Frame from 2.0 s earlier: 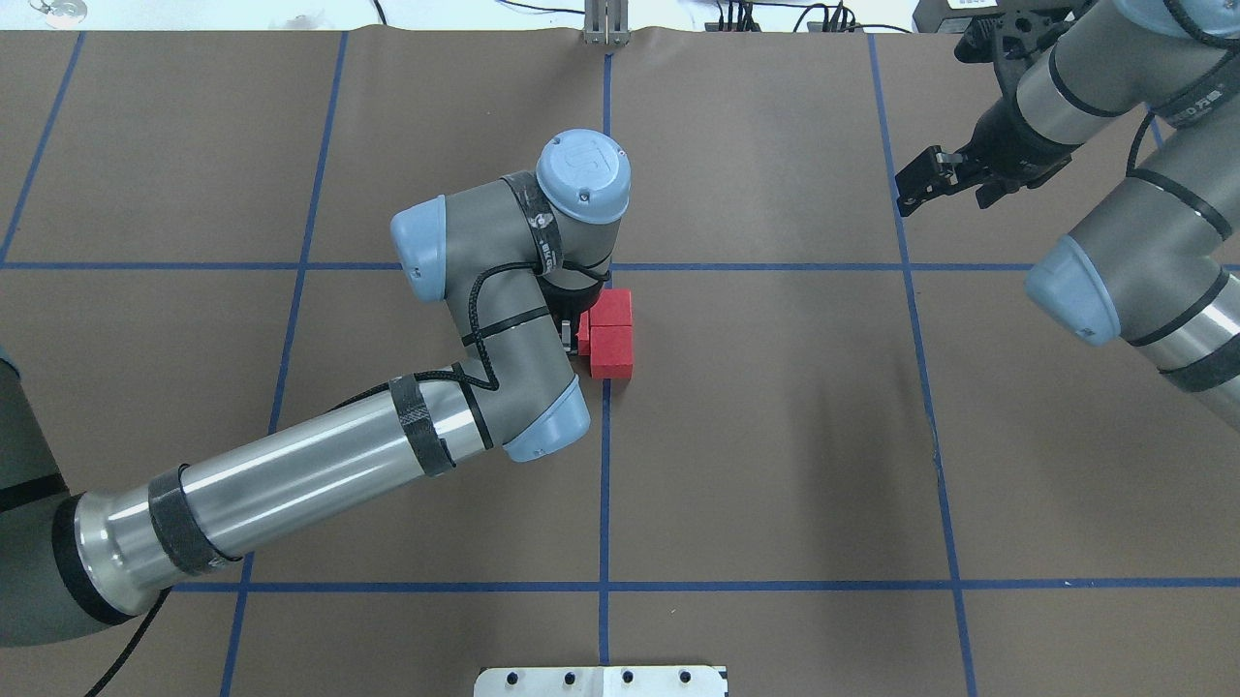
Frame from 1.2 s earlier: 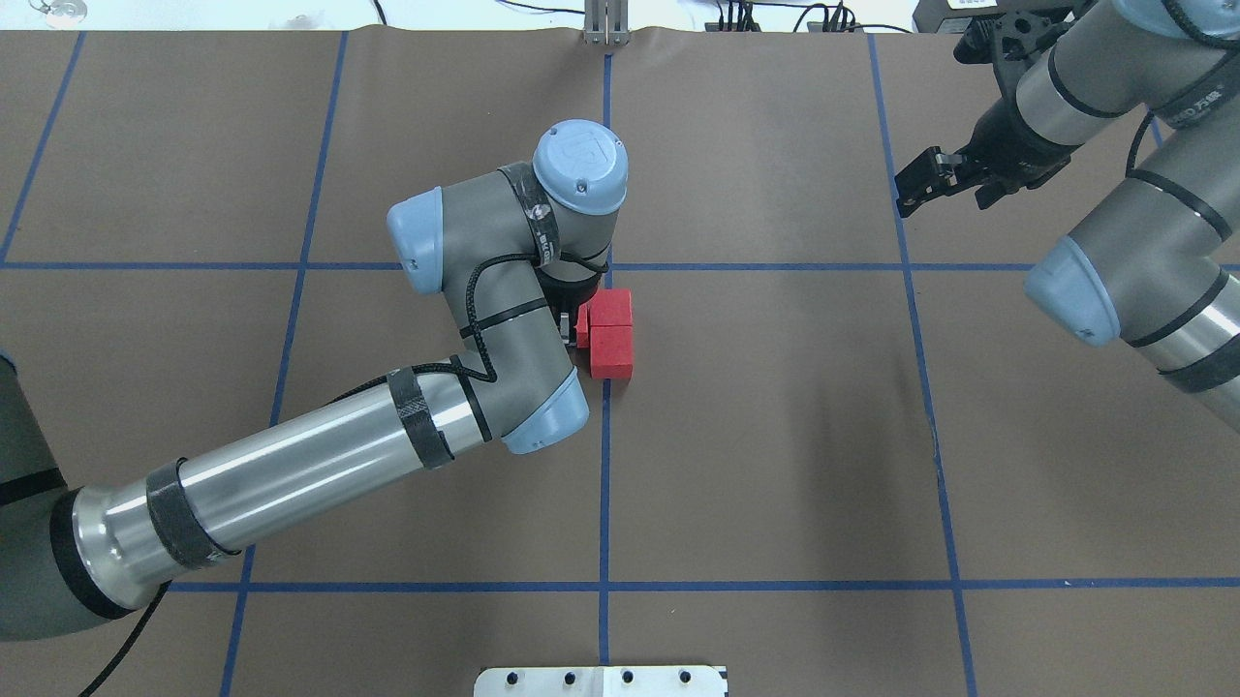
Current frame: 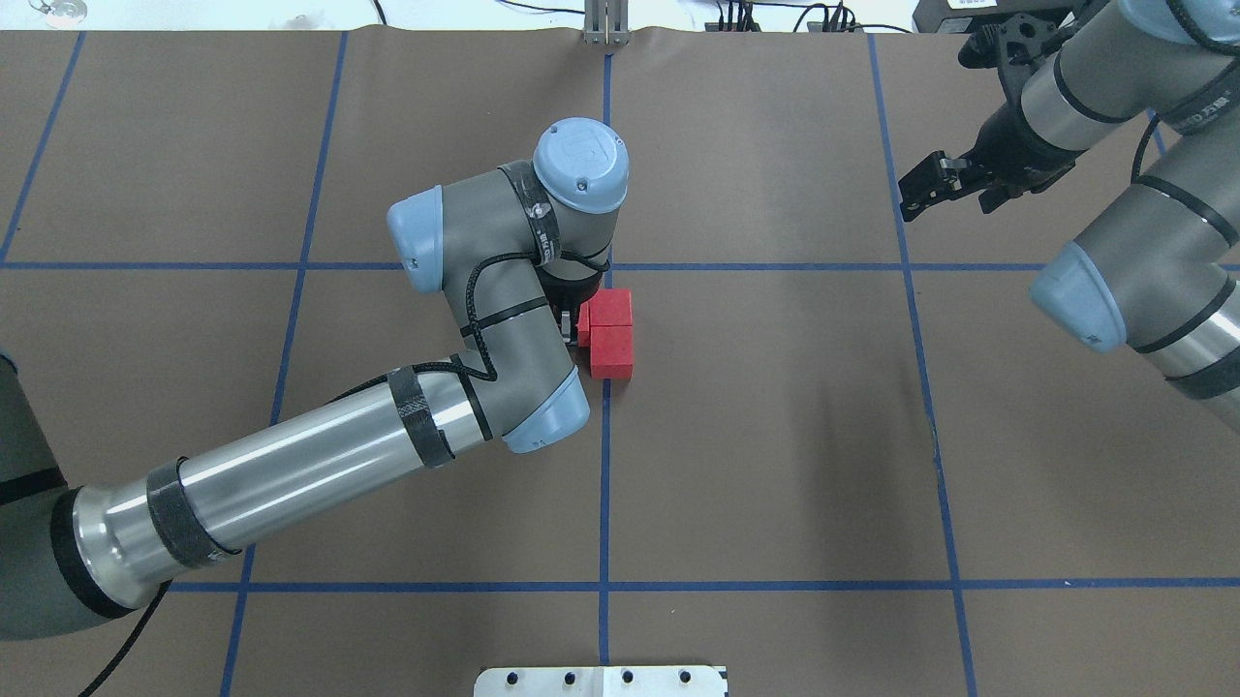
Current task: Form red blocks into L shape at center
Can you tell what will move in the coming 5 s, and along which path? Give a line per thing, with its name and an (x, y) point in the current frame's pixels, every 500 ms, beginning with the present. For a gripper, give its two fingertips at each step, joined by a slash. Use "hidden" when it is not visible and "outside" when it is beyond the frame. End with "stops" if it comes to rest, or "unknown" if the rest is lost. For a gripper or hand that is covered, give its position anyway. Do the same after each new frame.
robot's left gripper: (557, 340)/(557, 303) (560, 342)/(560, 299) (558, 349)/(559, 291) (543, 323)/(544, 257) (480, 292)/(511, 224) (304, 231)/(387, 196) (110, 169)/(205, 177) outside outside outside outside
robot's right gripper: (906, 215)/(978, 206) (905, 214)/(978, 206) (905, 214)/(977, 206) (902, 213)/(975, 204) (909, 209)/(984, 200) (950, 184)/(1027, 179) (1067, 130)/(1148, 132) (1215, 153)/outside outside outside outside

